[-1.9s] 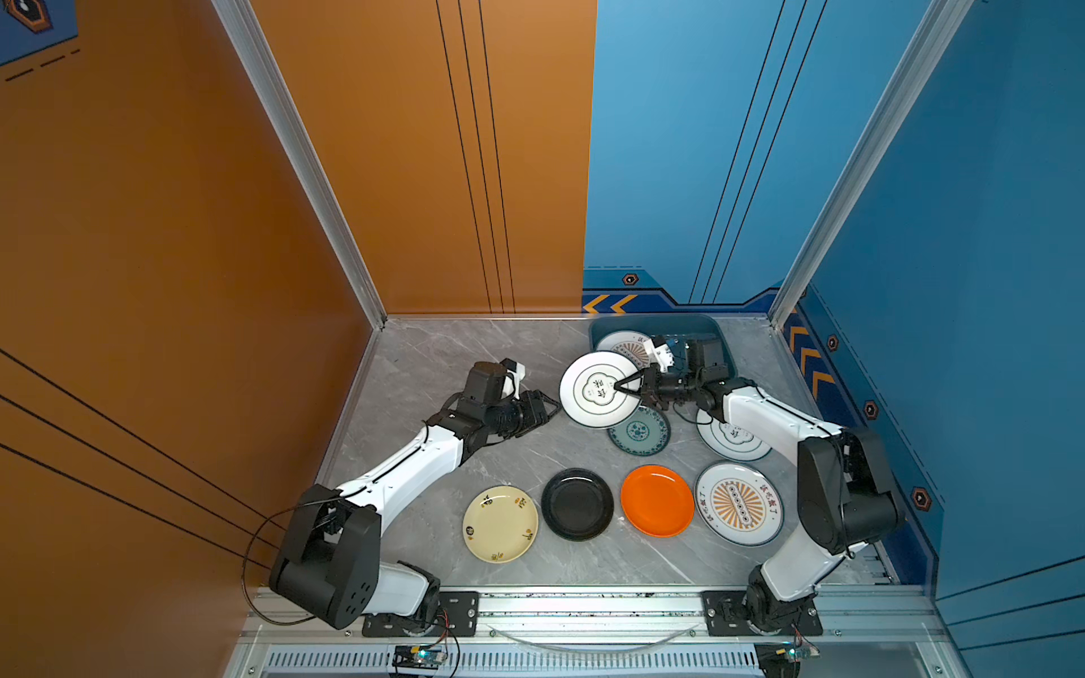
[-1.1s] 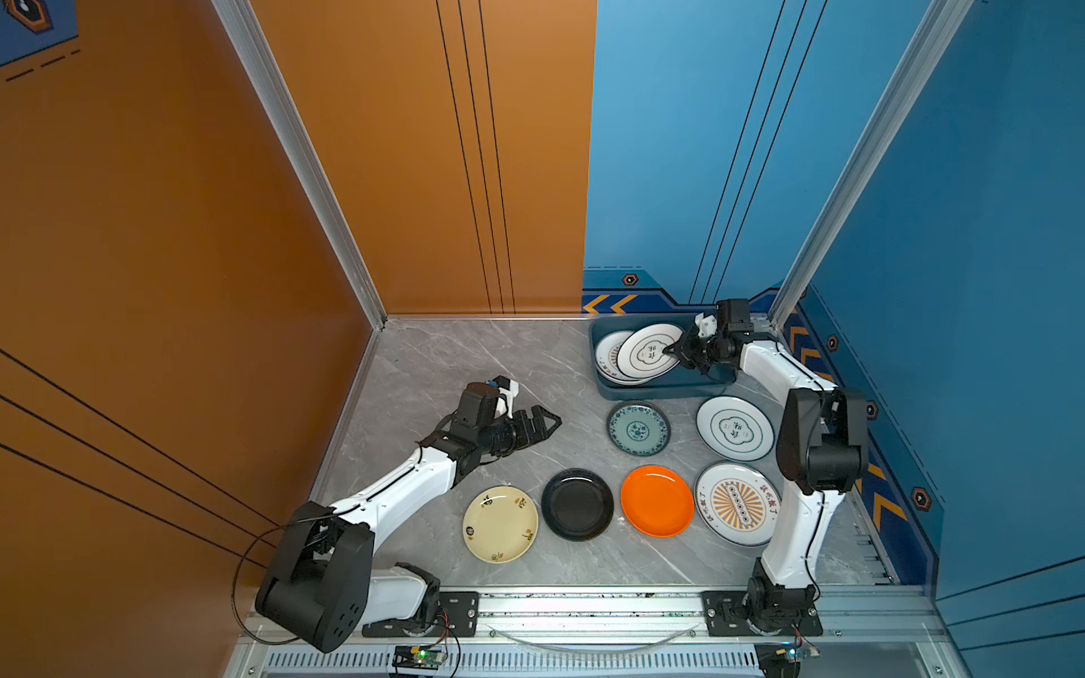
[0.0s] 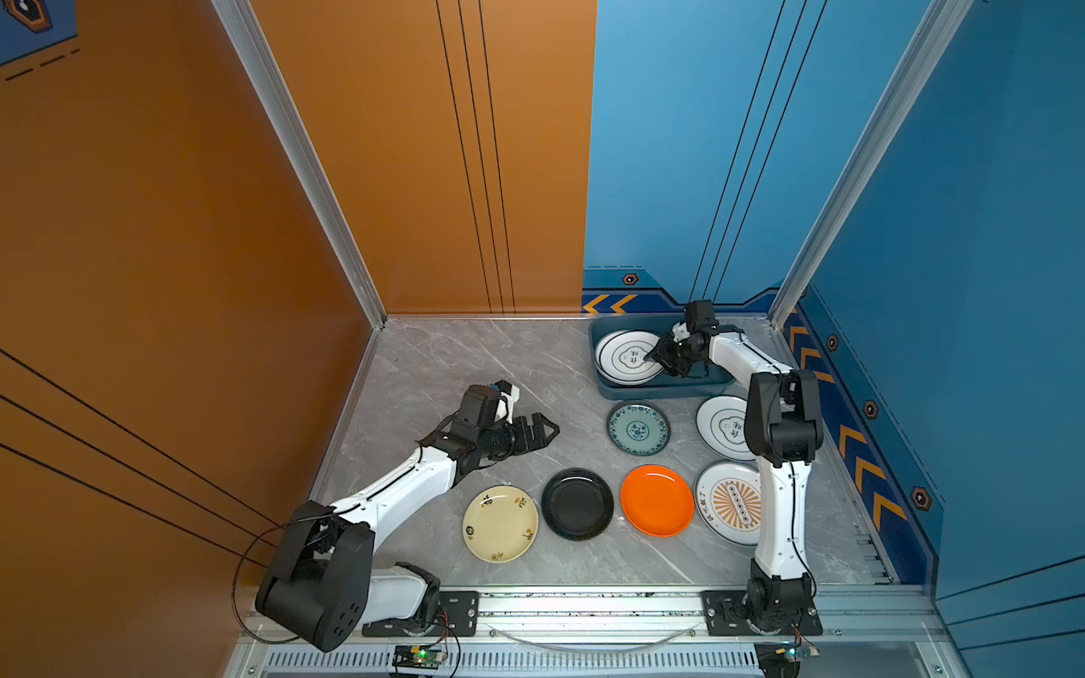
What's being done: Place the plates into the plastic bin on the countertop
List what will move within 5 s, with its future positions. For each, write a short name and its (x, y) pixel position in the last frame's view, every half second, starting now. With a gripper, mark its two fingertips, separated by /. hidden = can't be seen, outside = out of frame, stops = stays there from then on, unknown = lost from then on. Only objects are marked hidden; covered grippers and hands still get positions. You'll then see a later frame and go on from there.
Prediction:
small teal patterned plate: (639, 429) (639, 429) (639, 429) (639, 429) (639, 429) (639, 429) (642, 429) (639, 436) (612, 432) (583, 425) (577, 426)
robot's left gripper: (526, 440)/(558, 430) (532, 445)/(564, 437) (562, 437)/(593, 432) (585, 445)/(604, 440) (599, 436)/(617, 431) (610, 434)/(626, 429) (615, 433)/(622, 431) (617, 432)/(619, 432) (586, 430)/(587, 429) (547, 430)/(548, 430) (546, 426)/(547, 426)
robot's right gripper: (646, 358)/(654, 365) (647, 356)/(662, 364) (675, 346)/(694, 351) (691, 388)/(709, 395) (696, 404)/(713, 413) (699, 404)/(715, 413) (698, 410)/(715, 419) (699, 414)/(716, 422) (687, 423)/(703, 431) (647, 426)/(664, 433) (607, 425)/(620, 430)

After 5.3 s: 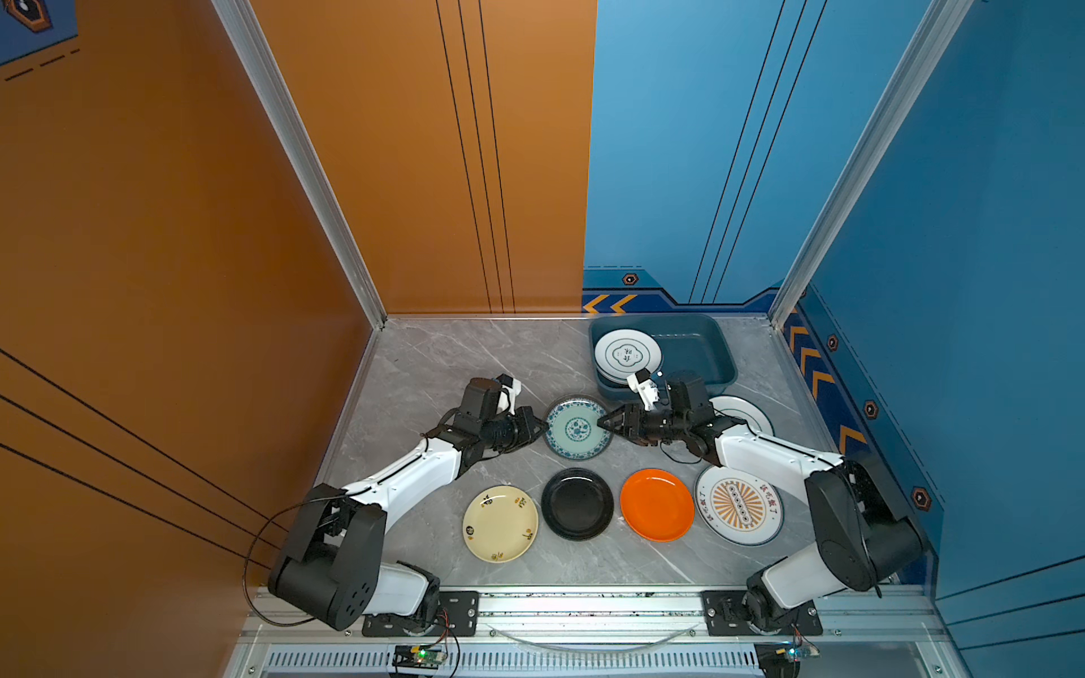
small teal patterned plate: (578, 429) (583, 427) (590, 419) (639, 378) (683, 362) (699, 358) (697, 364) stops
robot's left gripper: (547, 427)/(548, 426) (554, 427)/(555, 426) (550, 430)/(563, 425) (532, 439)/(563, 430) (528, 441)/(560, 433) (527, 445)/(559, 437) (524, 448)/(557, 440) (524, 451)/(557, 444) (561, 451)/(596, 458) (604, 456)/(632, 473) (618, 468)/(636, 482)
robot's right gripper: (599, 423)/(608, 428) (595, 422)/(598, 424) (602, 412)/(603, 413) (676, 353)/(679, 354) (719, 352)/(722, 354) (711, 358)/(714, 360) (709, 361)/(714, 364) (714, 367)/(726, 373) (717, 355)/(733, 364) (686, 408)/(704, 415) (690, 421)/(708, 428)

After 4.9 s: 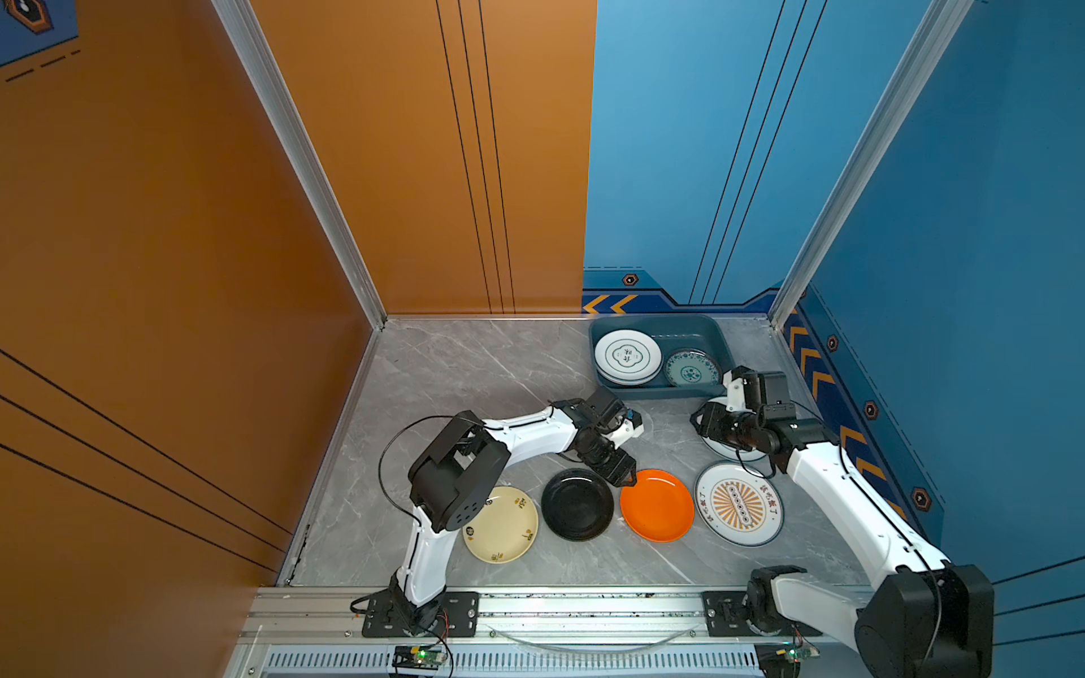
orange plate: (656, 505) (656, 505) (656, 505) (656, 505) (655, 504) (643, 488) (622, 456) (624, 439) (629, 434) stops
robot's left gripper: (615, 468)/(635, 484) (623, 471)/(636, 481) (631, 476)/(641, 485) (634, 479)/(638, 482) (635, 479)/(637, 480) (615, 463)/(616, 464) (595, 440)/(597, 441) (595, 427)/(597, 427) (602, 422)/(603, 422) stops
robot's right gripper: (691, 418)/(710, 425) (689, 423)/(706, 430) (690, 426)/(707, 434) (690, 429)/(707, 436) (690, 432)/(708, 440) (689, 437)/(707, 445) (669, 436)/(687, 447) (657, 431)/(672, 441) (649, 433)/(657, 440) (643, 426)/(645, 429) (639, 420)/(640, 422)

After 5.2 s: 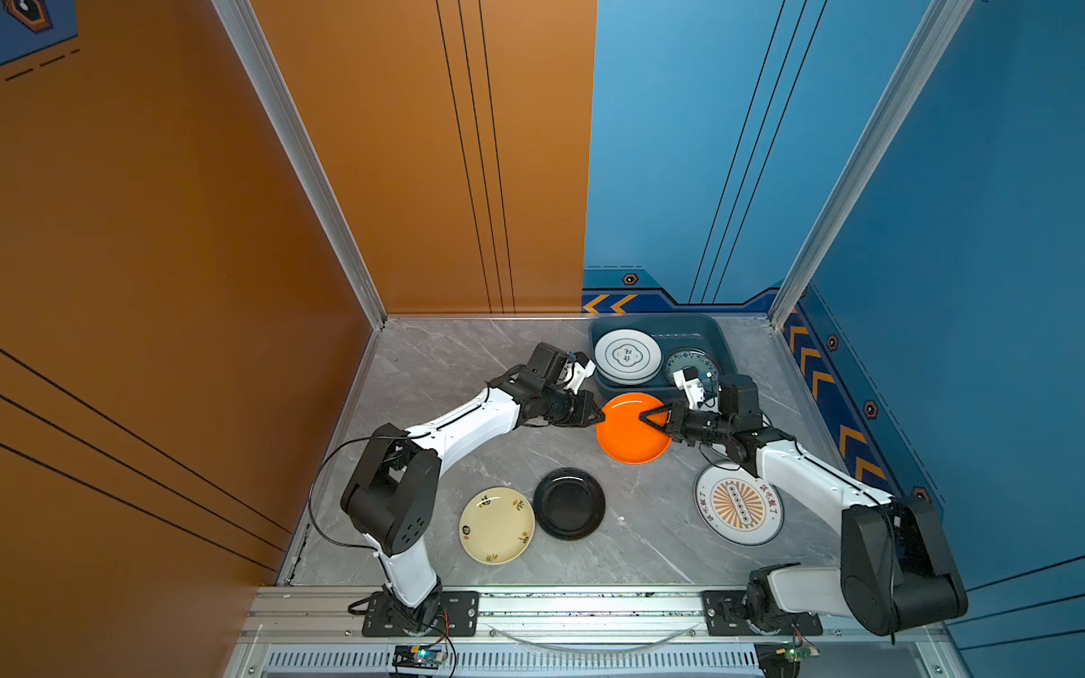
orange plate: (632, 427) (665, 390) (682, 363) (693, 351) (695, 360) stops
robot's left gripper: (602, 419)/(606, 419) (572, 421)/(606, 424) (534, 423)/(567, 422) (520, 427)/(552, 424) (524, 420)/(555, 418) (526, 422)/(557, 420) (531, 428)/(563, 427) (572, 436)/(606, 443) (638, 441)/(676, 445) (670, 450)/(706, 447) (688, 442)/(715, 435)
robot's right gripper: (641, 417)/(642, 419) (676, 378)/(678, 380) (710, 335)/(713, 336) (708, 347)/(711, 349) (708, 352)/(713, 354) (712, 360)/(721, 364) (724, 360)/(736, 365) (735, 367)/(752, 376) (737, 406)/(764, 421) (760, 412)/(786, 431) (757, 416)/(781, 435)

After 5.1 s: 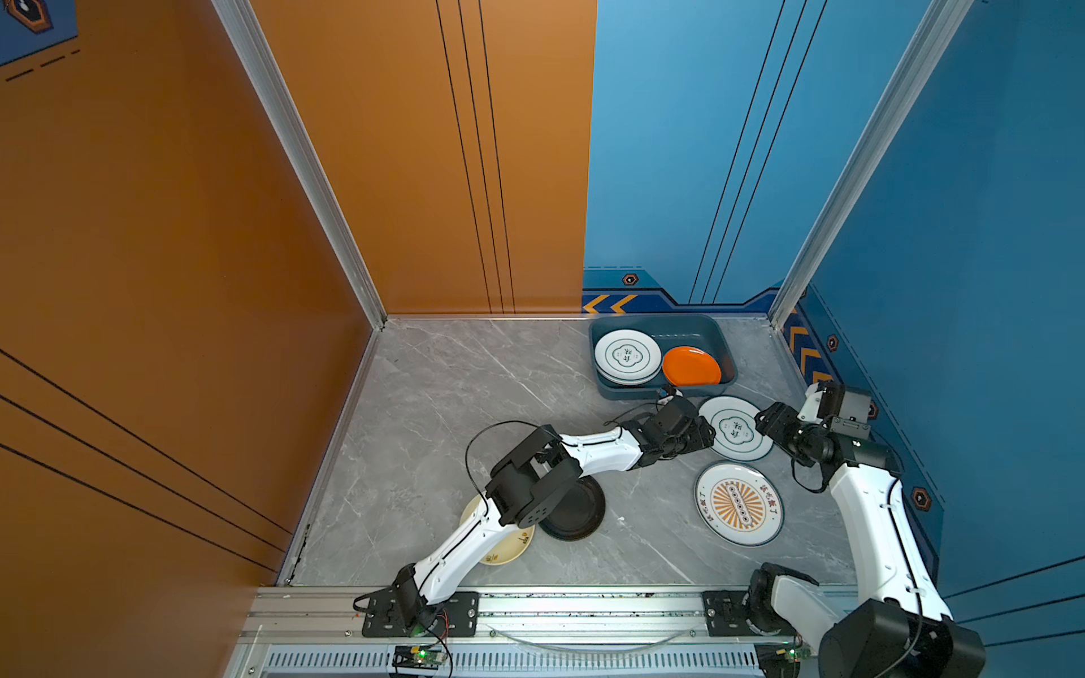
white plate with black ring pattern: (734, 427) (734, 427) (734, 427) (735, 427) (722, 428) (681, 430) (643, 441) (625, 456) (621, 461) (618, 460) (618, 451)
robot's left gripper: (691, 439)/(716, 432) (697, 433)/(711, 427) (703, 430)/(710, 426) (704, 426)/(706, 425) (691, 426)/(693, 425) (649, 429)/(651, 428) (609, 440)/(611, 439) (594, 451)/(596, 451) (587, 449)/(589, 448) (585, 441)/(587, 441) (587, 433)/(589, 433)
robot's right gripper: (757, 416)/(781, 435) (757, 416)/(780, 435) (757, 414)/(780, 432) (757, 414)/(779, 432) (756, 414)/(779, 432) (750, 414)/(773, 431) (719, 414)/(741, 429) (688, 424)/(708, 436) (669, 439)/(687, 449) (654, 436)/(669, 444) (643, 441)/(655, 447)

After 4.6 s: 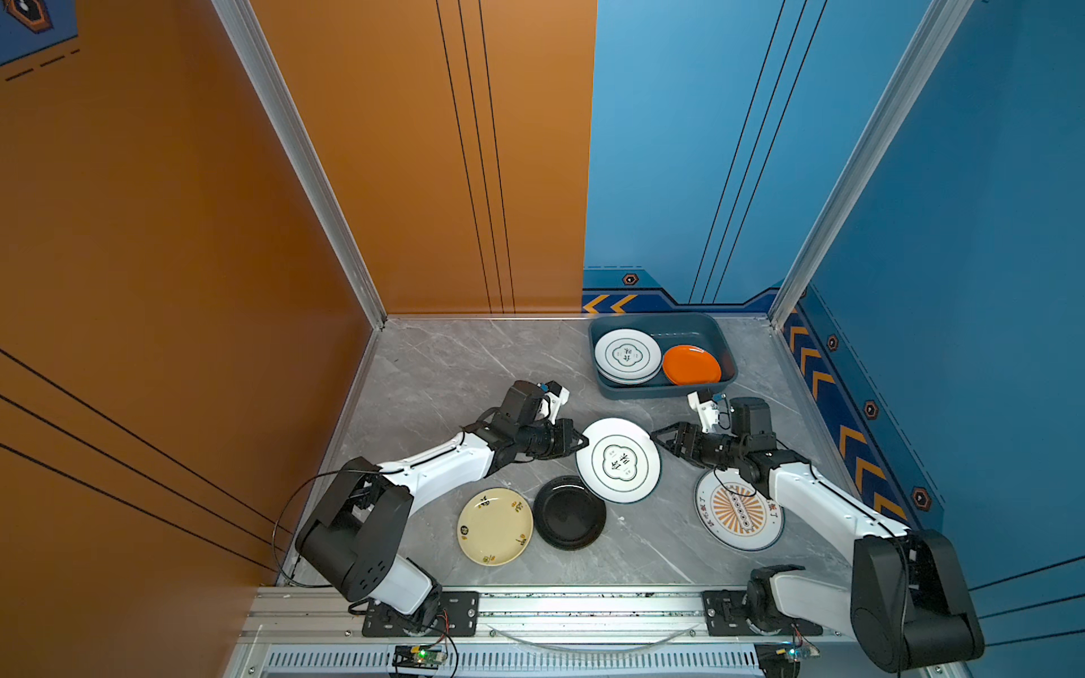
white plate with black ring pattern: (617, 459) (619, 447) (619, 436) (612, 426) (623, 385) (633, 351) (635, 348) (632, 347) (631, 352) stops
robot's left gripper: (586, 442)/(588, 442) (587, 431)/(589, 430) (589, 420)/(591, 420) (585, 415)/(590, 413) (561, 417)/(587, 411) (527, 422)/(554, 415) (515, 432)/(543, 422) (515, 432)/(543, 423) (517, 434)/(545, 425) (522, 440)/(551, 433) (529, 442)/(560, 437)
robot's right gripper: (651, 436)/(666, 444) (636, 441)/(646, 446) (631, 431)/(635, 434) (628, 421)/(629, 423) (632, 381)/(633, 383) (648, 343)/(650, 345) (649, 345)/(651, 346) (646, 341)/(650, 343) (647, 351)/(657, 358) (646, 353)/(661, 361) (654, 348)/(670, 355)

